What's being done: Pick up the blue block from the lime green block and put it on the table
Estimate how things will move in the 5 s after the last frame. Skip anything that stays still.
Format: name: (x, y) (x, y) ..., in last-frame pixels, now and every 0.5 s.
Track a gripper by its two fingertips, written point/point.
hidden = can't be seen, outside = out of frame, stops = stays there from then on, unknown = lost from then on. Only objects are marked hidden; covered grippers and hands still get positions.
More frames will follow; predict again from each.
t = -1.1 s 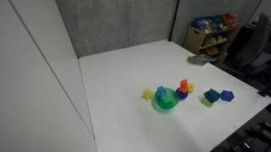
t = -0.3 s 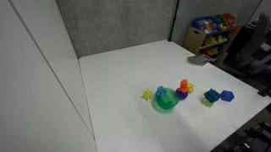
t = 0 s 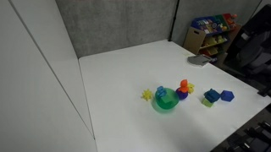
gripper: (263, 48)/(240, 47) (245, 49)/(222, 48) (236, 57)/(217, 57) (231, 62)/(215, 63) (228, 73)/(214, 75) (229, 77)/(215, 78) (228, 80)/(214, 81) (224, 85)/(212, 88) (220, 91)/(210, 94) (217, 96)/(209, 99) (216, 93)/(210, 94)

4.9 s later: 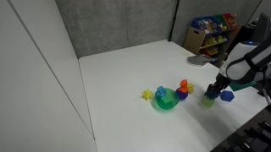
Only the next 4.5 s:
dark blue polyhedral block: (213, 93) (213, 83) (209, 79) (206, 79) (201, 83) stops
gripper: (216, 94)/(210, 95) (216, 84)/(209, 85) (212, 79)/(206, 79) (209, 80)/(202, 80) (212, 79)/(200, 79) (212, 79)/(200, 79) (217, 76)/(204, 77) (227, 73)/(214, 76) (244, 64)/(230, 67) (261, 51)/(246, 53)

